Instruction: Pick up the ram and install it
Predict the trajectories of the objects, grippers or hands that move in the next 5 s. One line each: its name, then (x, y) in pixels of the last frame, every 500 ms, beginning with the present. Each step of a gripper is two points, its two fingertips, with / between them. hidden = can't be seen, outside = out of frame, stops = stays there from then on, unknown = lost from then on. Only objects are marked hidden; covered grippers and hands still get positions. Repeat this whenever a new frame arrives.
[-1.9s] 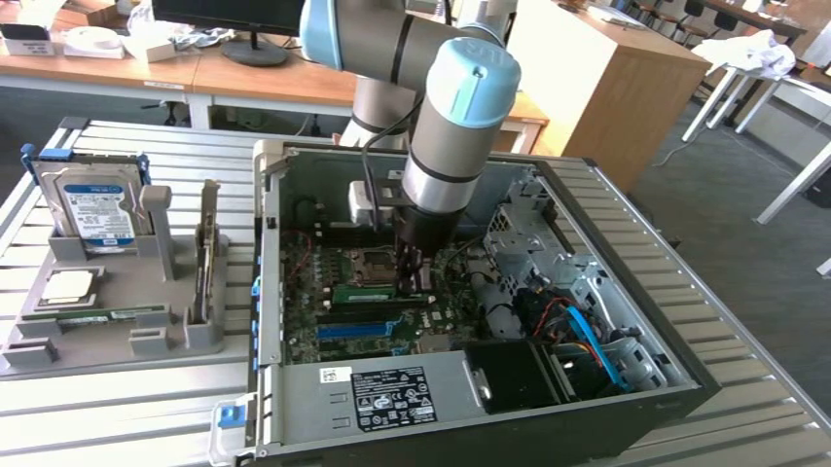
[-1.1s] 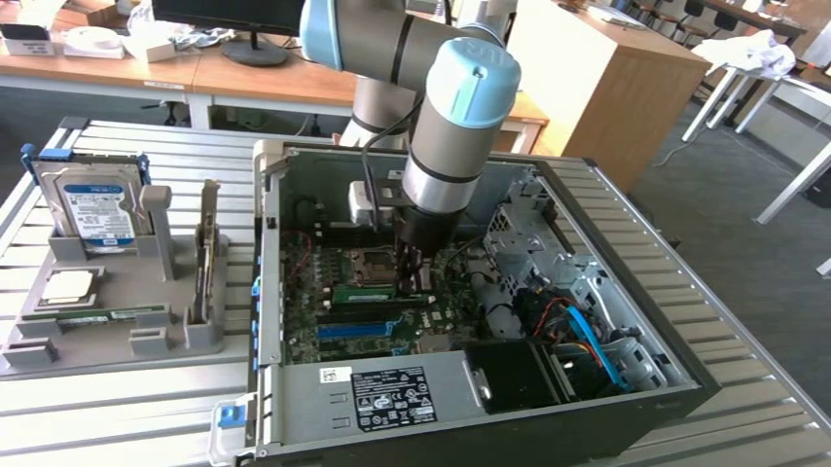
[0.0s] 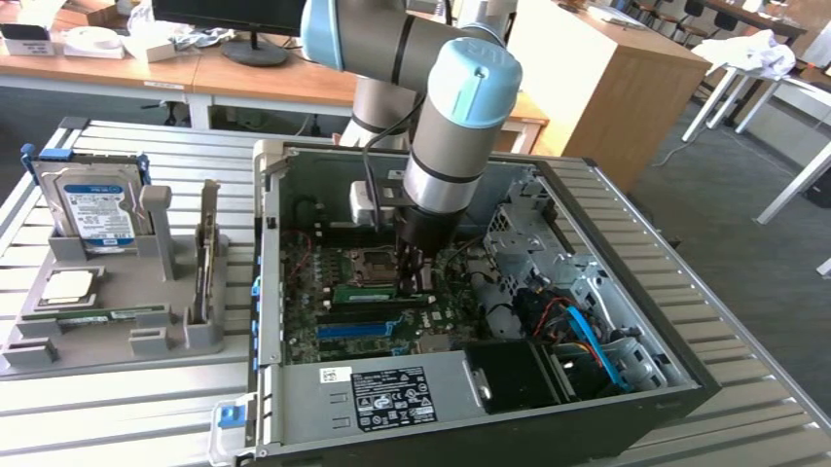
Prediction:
gripper: (400, 295)/(401, 296) (400, 295)/(401, 296) (400, 295)/(400, 297) (400, 296)/(400, 297) (400, 297)/(400, 298) (400, 296)/(400, 298) (399, 292)/(401, 302) (399, 292)/(401, 302) (401, 287)/(403, 297) (404, 278)/(406, 288) (406, 269)/(409, 279)

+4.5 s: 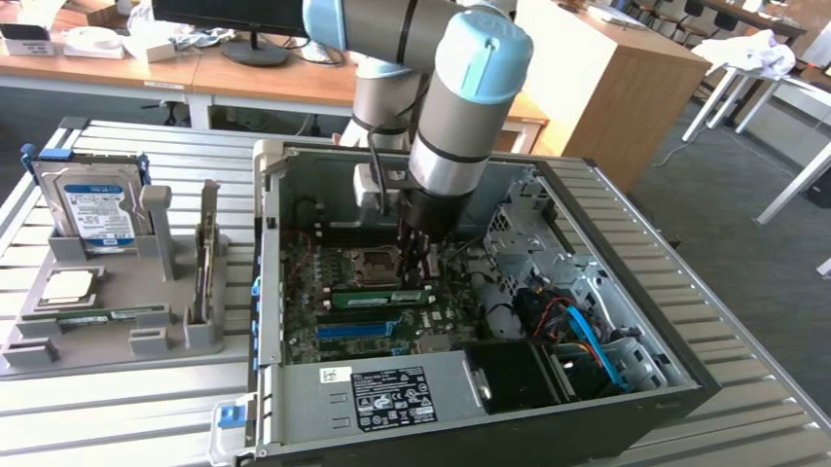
gripper: (404, 278)/(406, 288) (406, 269)/(409, 279) (409, 260)/(412, 270) (412, 253)/(414, 263) (413, 247)/(416, 257) (414, 243)/(417, 253) (415, 243)/(417, 253) (415, 241)/(418, 252) (416, 239)/(419, 249) stops

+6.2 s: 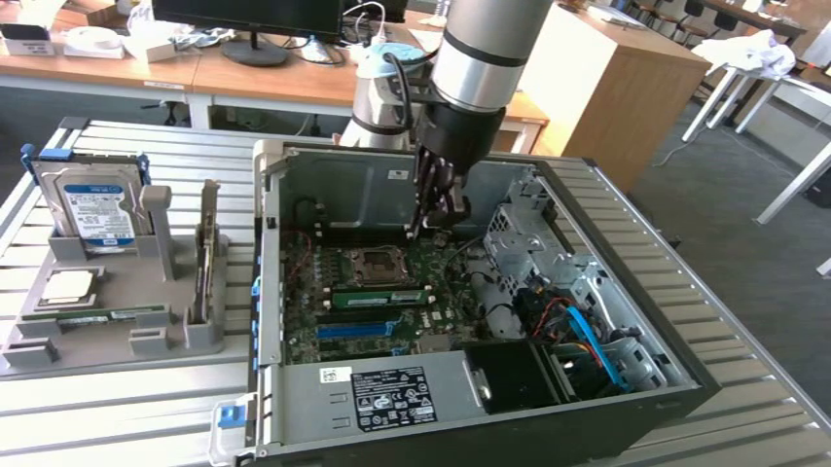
gripper: (419, 227)/(422, 237) (420, 226)/(423, 236) (420, 226)/(423, 236) (420, 226)/(423, 236) (420, 227)/(423, 235) (422, 230)/(422, 230) (422, 230)/(422, 230) (422, 230)/(422, 230) (427, 230)/(427, 230) (433, 230)/(433, 231) (439, 231)/(439, 231)

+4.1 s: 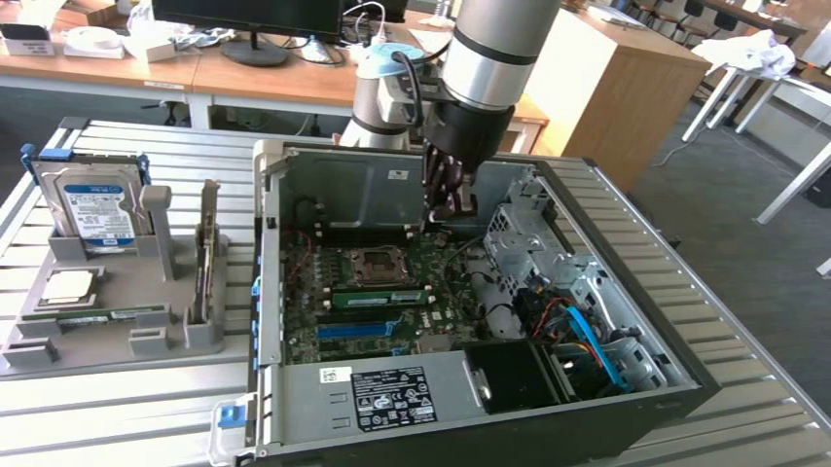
gripper: (428, 230)/(428, 231) (434, 230)/(434, 231) (440, 231)/(440, 231) (446, 231)/(446, 231) (449, 231)/(449, 231) (449, 231)/(449, 231) (448, 232)/(449, 232) stops

